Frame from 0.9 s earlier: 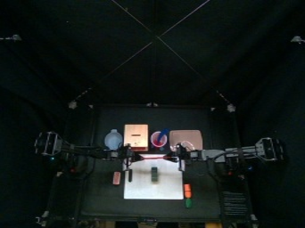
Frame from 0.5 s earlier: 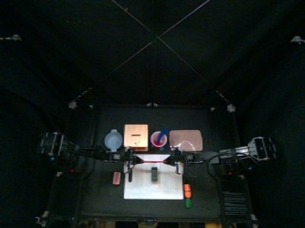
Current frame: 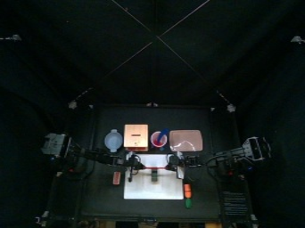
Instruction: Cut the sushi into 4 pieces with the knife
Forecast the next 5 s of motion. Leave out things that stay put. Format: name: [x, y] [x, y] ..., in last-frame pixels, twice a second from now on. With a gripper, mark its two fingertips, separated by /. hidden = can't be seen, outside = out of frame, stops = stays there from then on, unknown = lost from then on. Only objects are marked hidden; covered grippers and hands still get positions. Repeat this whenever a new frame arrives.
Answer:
dark green sushi piece: [154, 169] [154, 169] [154, 169] [153, 169] [153, 168] [153, 166] [153, 164] stops
robot's left gripper: [145, 166]/[144, 168] [145, 167]/[145, 169] [146, 169]/[146, 170] [146, 171]/[146, 172] [146, 171]/[146, 172] [147, 167]/[146, 169] [147, 163]/[147, 164] [146, 165]/[146, 166] [145, 172]/[145, 173] [145, 173]/[145, 174] [145, 175]/[144, 176]

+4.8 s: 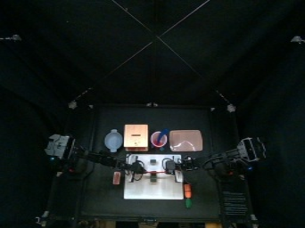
red knife: [155, 172] [155, 175] [155, 176] [155, 175] [155, 173] [155, 171] [154, 174] [155, 176] [155, 178] [156, 180] [157, 181]
dark green sushi piece: [153, 174] [154, 172] [154, 172] [154, 172] [154, 170] [154, 168] stops
robot's left gripper: [145, 173]/[145, 174] [145, 176]/[144, 177] [145, 176]/[145, 177] [146, 174]/[145, 175] [147, 170]/[146, 171] [147, 168]/[147, 169] [145, 174]/[144, 175] [146, 179]/[145, 180] [146, 180]/[146, 181] [146, 182]/[145, 183] [146, 184]/[146, 185]
robot's right gripper: [167, 172]/[167, 171] [167, 173]/[167, 173] [167, 174]/[167, 173] [167, 173]/[167, 172] [167, 170]/[167, 170] [167, 169]/[167, 168] [166, 174]/[166, 173] [167, 177]/[167, 176] stops

